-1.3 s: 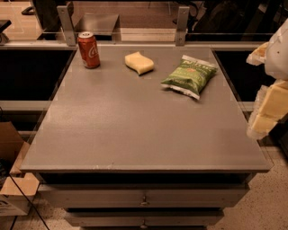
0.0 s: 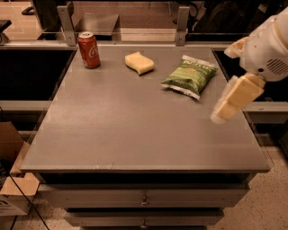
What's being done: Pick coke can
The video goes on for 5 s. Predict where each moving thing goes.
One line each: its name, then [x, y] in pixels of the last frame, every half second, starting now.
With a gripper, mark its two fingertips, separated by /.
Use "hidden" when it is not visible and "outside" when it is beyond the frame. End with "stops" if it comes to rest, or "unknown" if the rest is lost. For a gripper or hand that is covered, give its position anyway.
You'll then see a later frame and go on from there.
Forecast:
robot gripper: [215, 120]/[226, 53] [182, 108]/[194, 46] [153, 97]/[166, 42] [140, 94]/[157, 43] [122, 87]/[144, 40] [108, 79]/[133, 39] [97, 72]/[123, 37] [89, 66]/[115, 35] [83, 60]/[109, 34] [75, 59]/[101, 35] [72, 57]/[96, 36]

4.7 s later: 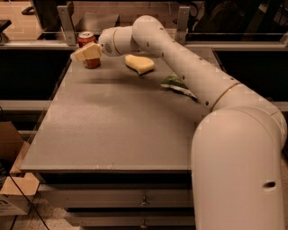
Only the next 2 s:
red coke can: [89, 50] [89, 50] [89, 50] [91, 48] [97, 40]
robot gripper: [72, 58]/[99, 36] [71, 57]/[95, 36] [70, 56]/[92, 37] [78, 48]/[86, 40] [85, 41]/[93, 33]

